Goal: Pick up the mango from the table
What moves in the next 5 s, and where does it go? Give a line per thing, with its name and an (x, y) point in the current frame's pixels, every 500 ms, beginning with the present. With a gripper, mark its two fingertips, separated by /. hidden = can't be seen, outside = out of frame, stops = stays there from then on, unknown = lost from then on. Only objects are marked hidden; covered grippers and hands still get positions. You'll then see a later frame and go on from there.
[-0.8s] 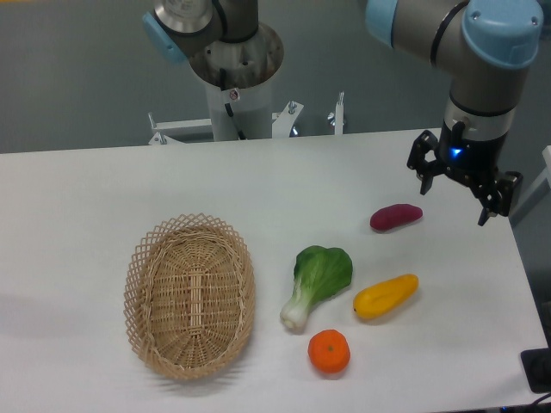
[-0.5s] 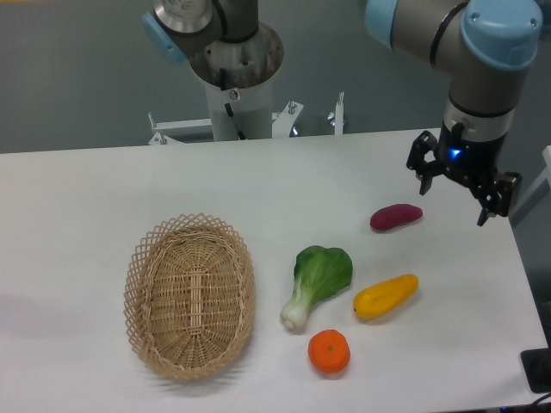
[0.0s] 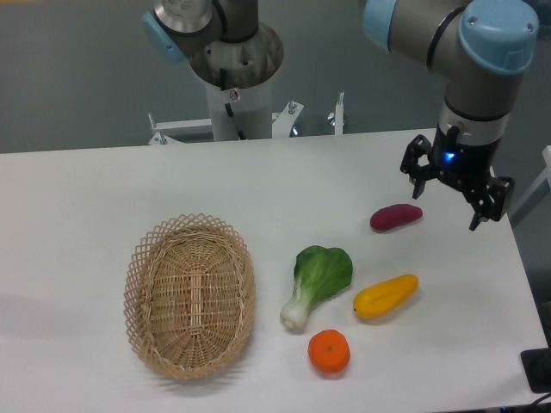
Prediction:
yellow mango: (386, 297) (386, 297) (386, 297) (386, 297) (386, 297) (386, 297) (386, 297) (386, 297) (386, 298) (391, 301) (398, 302)
gripper: (472, 225)/(420, 196) (468, 230)/(416, 201) (460, 245)/(411, 217) (440, 288)/(398, 255) (429, 308)/(390, 276) (422, 303)/(388, 269) (412, 310)/(379, 277) (408, 309)/(374, 277) (400, 307)/(377, 285) (399, 306)/(379, 288) (424, 313)/(399, 296)

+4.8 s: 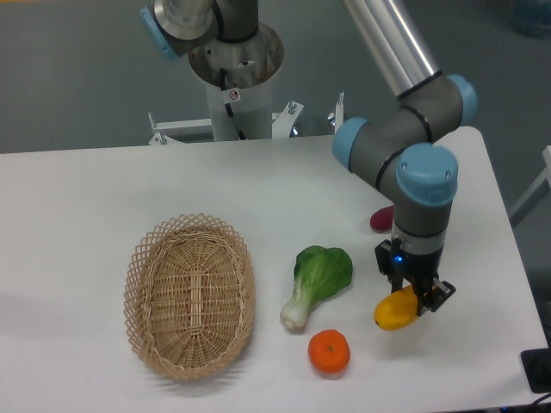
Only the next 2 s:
yellow mango: (402, 305) (390, 295) (379, 284) (370, 275) (372, 274)
gripper: (422, 309)/(400, 291) (405, 303)/(376, 287) (395, 281)/(362, 267) (392, 277)/(359, 264) (396, 276)/(362, 263)

